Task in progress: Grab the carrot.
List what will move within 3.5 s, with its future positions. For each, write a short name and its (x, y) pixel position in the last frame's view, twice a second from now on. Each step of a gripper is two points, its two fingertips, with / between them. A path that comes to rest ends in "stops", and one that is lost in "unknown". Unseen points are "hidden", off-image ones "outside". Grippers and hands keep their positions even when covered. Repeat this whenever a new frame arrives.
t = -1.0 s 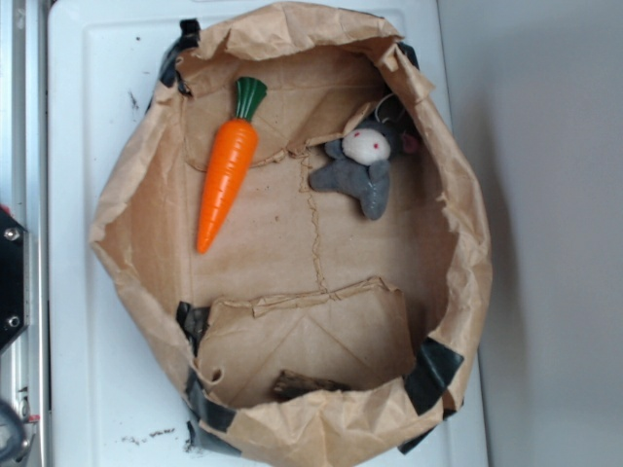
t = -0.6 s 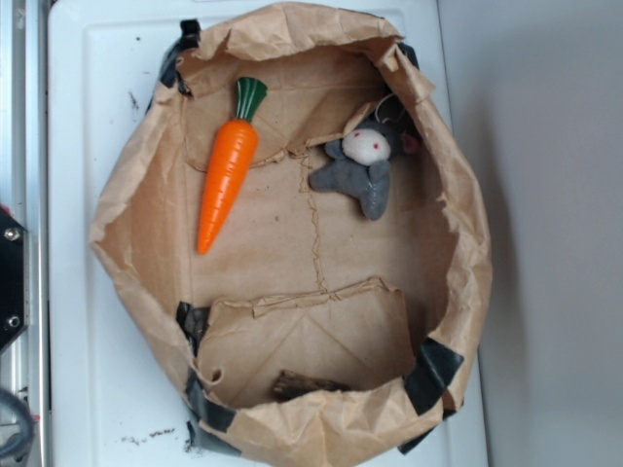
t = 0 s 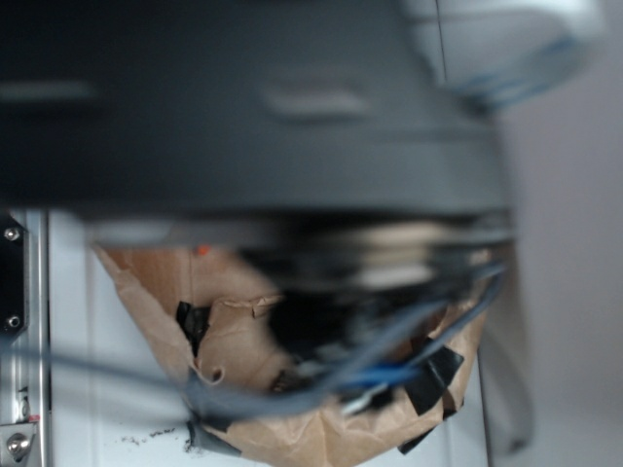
orange toy carrot: (228, 164) (228, 164) (228, 164) (228, 164) (236, 168) (241, 171) (244, 172) (203, 174)
robot's right gripper: (202, 195)/(266, 316) (259, 189)/(337, 290) (226, 155)/(304, 213) (211, 129)/(283, 177) (223, 124)/(287, 172) (250, 129)/(289, 164) (250, 128)/(287, 165) (209, 135)/(248, 186)

